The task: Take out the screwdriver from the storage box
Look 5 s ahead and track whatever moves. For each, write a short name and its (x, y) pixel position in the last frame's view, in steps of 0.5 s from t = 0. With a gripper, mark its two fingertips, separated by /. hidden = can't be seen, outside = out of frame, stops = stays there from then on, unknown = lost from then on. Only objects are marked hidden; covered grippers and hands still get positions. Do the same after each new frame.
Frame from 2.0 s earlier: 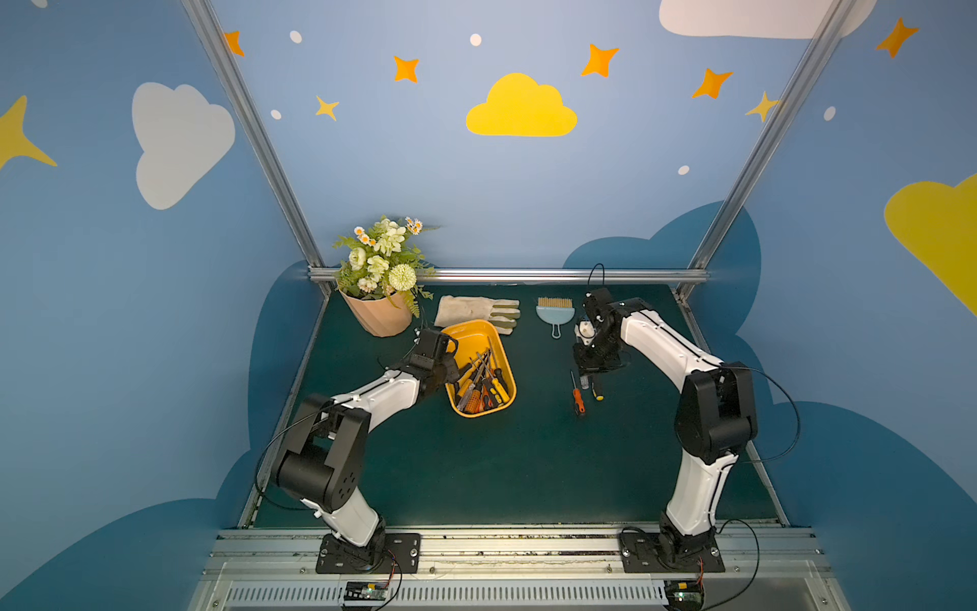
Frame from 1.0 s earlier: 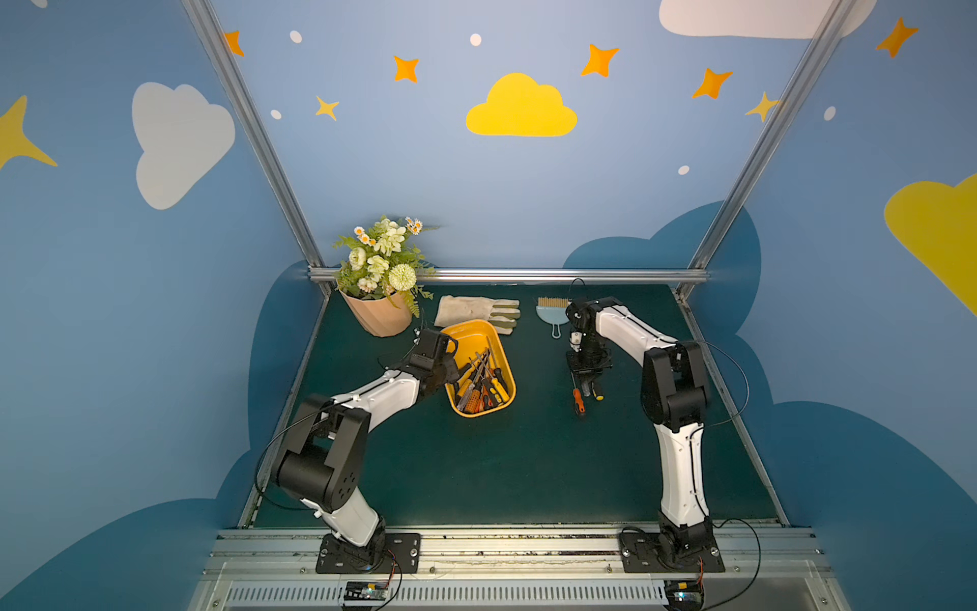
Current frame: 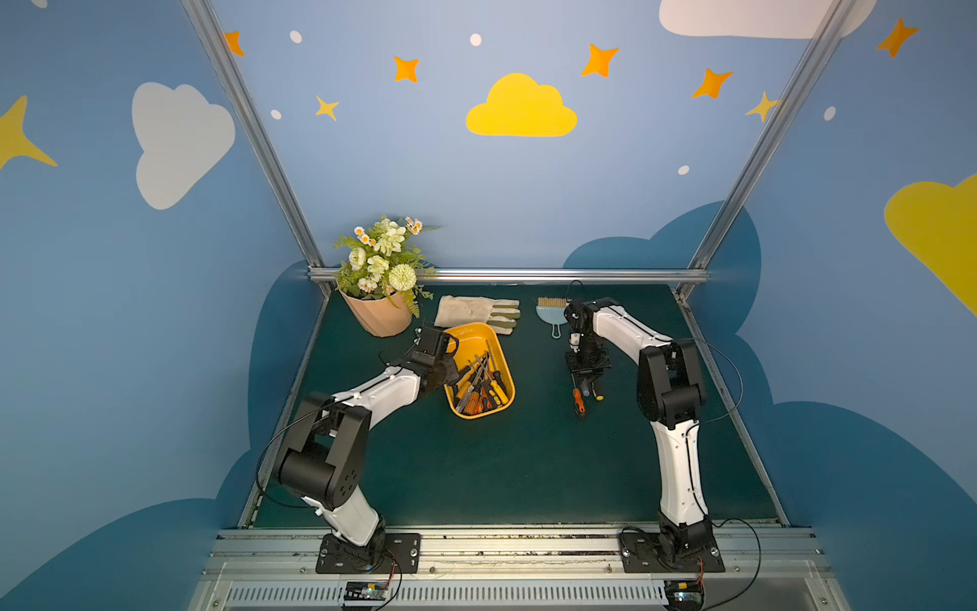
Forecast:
right gripper: (579, 383)/(589, 383) (579, 372)/(589, 372) (577, 391)/(588, 391) (576, 405)/(586, 405) (574, 402)/(582, 402) (571, 393)/(579, 393) (569, 392)/(580, 392) (569, 380)/(580, 380) (524, 378)/(534, 380) (503, 386)/(513, 388) (493, 398)/(504, 397)

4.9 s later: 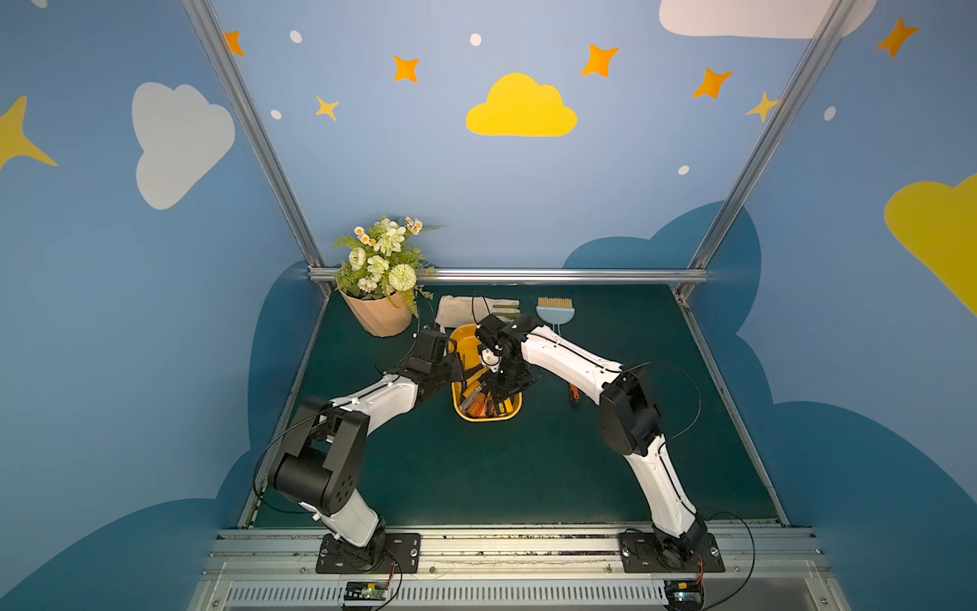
black screwdriver with yellow cap: (498, 393) (498, 393) (498, 393) hidden hidden (499, 390) (500, 389) (508, 382) (528, 373) (551, 380) (557, 382)
right gripper: (493, 397)/(504, 397) (493, 400)/(504, 399) (493, 403)/(504, 401) (494, 404)/(504, 403) (496, 404)/(504, 402) (496, 400)/(504, 398) (497, 395)/(505, 394) (505, 391)/(512, 389) (526, 381)/(534, 379) (548, 387)/(556, 386) (554, 390)/(561, 388)

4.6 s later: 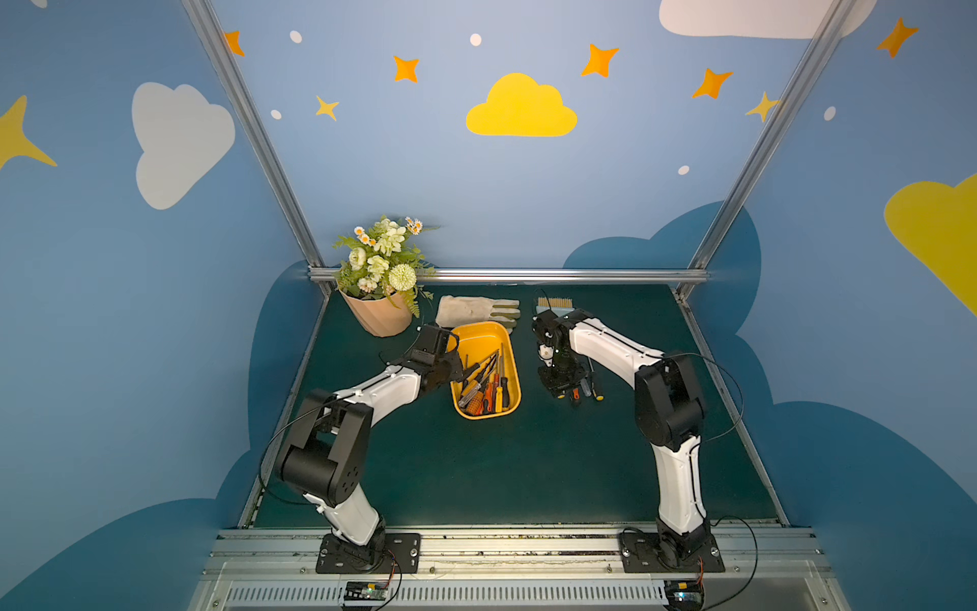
right gripper: (553, 390)/(560, 388) (554, 390)/(561, 388) (555, 390)/(563, 388) (555, 387)/(562, 385) (552, 380)/(560, 379) (549, 372)/(558, 372) (517, 372)/(525, 374) (481, 374)/(488, 380) (472, 384)/(481, 389) (476, 391)/(485, 393) (491, 397)/(500, 398)

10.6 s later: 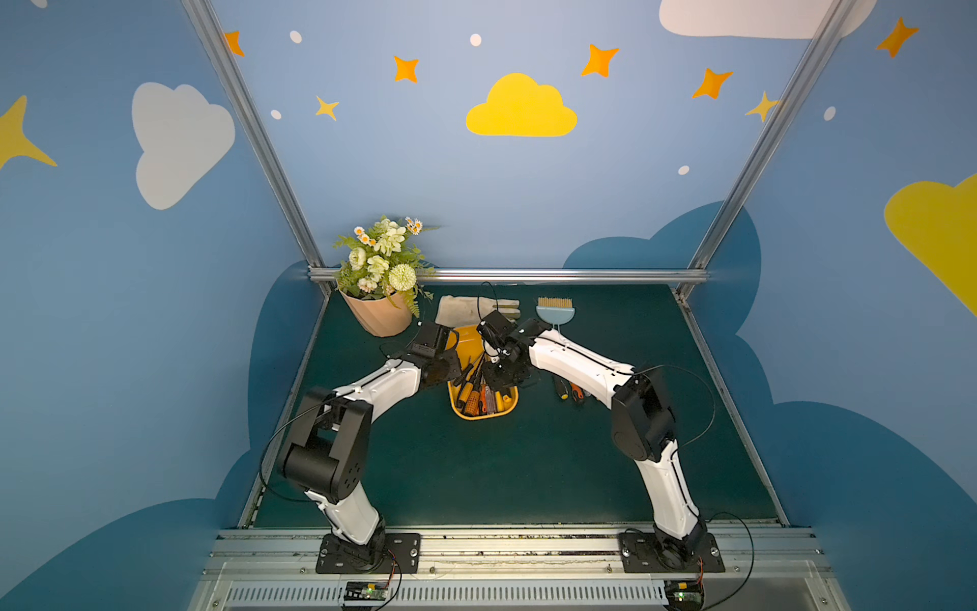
clear grey-handled screwdriver: (490, 394) (490, 394) (490, 393) (490, 390) (492, 383) (518, 367) (534, 380) (543, 384) stops
right gripper: (489, 391)/(498, 391) (487, 392)/(496, 392) (486, 392)/(494, 392) (486, 390)/(494, 390) (487, 382)/(495, 382) (514, 365)/(522, 365) (530, 377)/(537, 376) (538, 382)/(546, 380) (542, 384)/(550, 383) (541, 384)/(551, 382) (537, 368)/(547, 367)

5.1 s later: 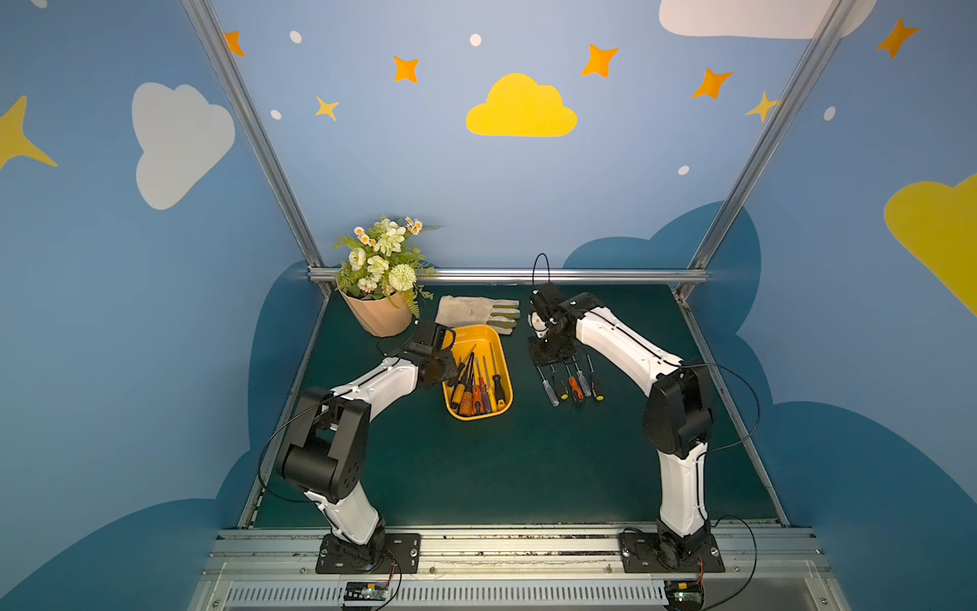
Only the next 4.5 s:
right gripper: (536, 364)/(547, 364) (501, 374)/(510, 377) (485, 386)/(496, 388) (480, 390)/(491, 391) (479, 392)/(490, 391) (479, 396)/(490, 394) (478, 397)/(488, 395) (478, 397)/(487, 394) (481, 393)/(488, 390) (482, 386)/(490, 383)

